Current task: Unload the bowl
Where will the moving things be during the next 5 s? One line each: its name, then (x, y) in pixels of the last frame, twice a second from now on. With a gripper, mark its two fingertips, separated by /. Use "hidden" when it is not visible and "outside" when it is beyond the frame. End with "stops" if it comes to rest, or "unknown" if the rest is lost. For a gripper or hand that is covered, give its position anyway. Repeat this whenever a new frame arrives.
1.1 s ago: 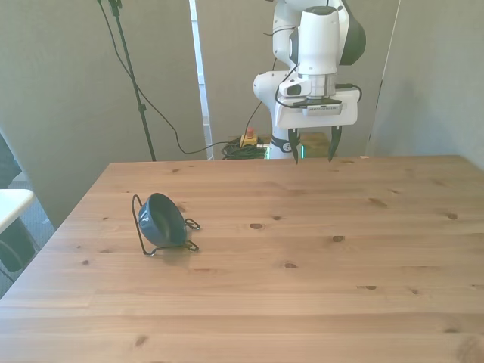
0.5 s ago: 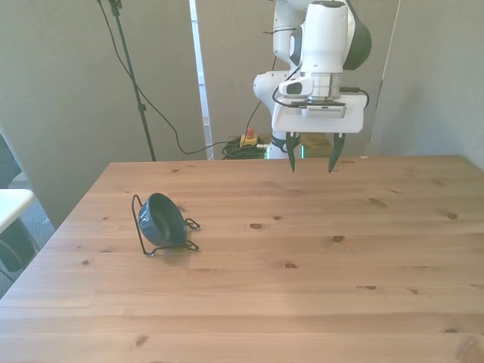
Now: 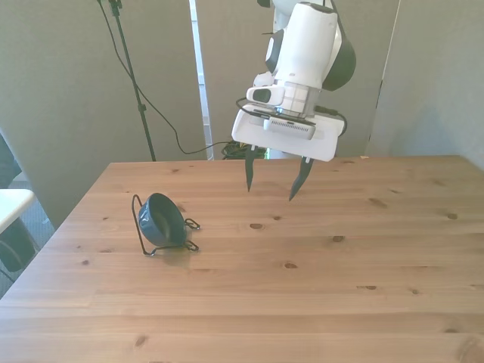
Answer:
blue bowl: (163, 221) (163, 221) (163, 221) (163, 221) (163, 221) (163, 221) (163, 221) (162, 221) (163, 221) (198, 224) (264, 227)
gripper: (252, 188)/(289, 196) (219, 191)/(255, 206) (184, 190)/(215, 212) (158, 188)/(185, 214) (145, 193)/(171, 220) (142, 195)/(167, 222) (144, 198)/(159, 216) (144, 201)/(148, 206) (150, 197)/(150, 197) (192, 197)/(192, 197) (257, 212)/(257, 212)

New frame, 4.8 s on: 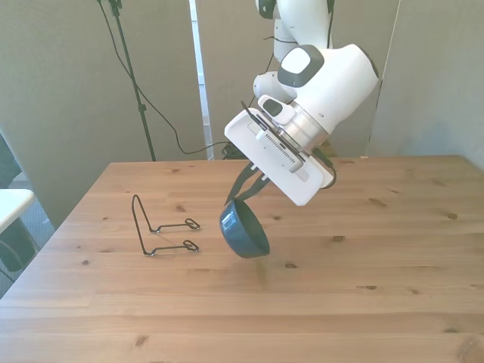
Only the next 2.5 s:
blue bowl: (245, 229) (292, 225) (330, 222) (334, 222) stops
gripper: (236, 206)/(236, 206) (282, 211)/(282, 211) (305, 210)/(305, 210) (310, 215)/(310, 215) (306, 225)/(307, 225) (300, 224)/(312, 223)

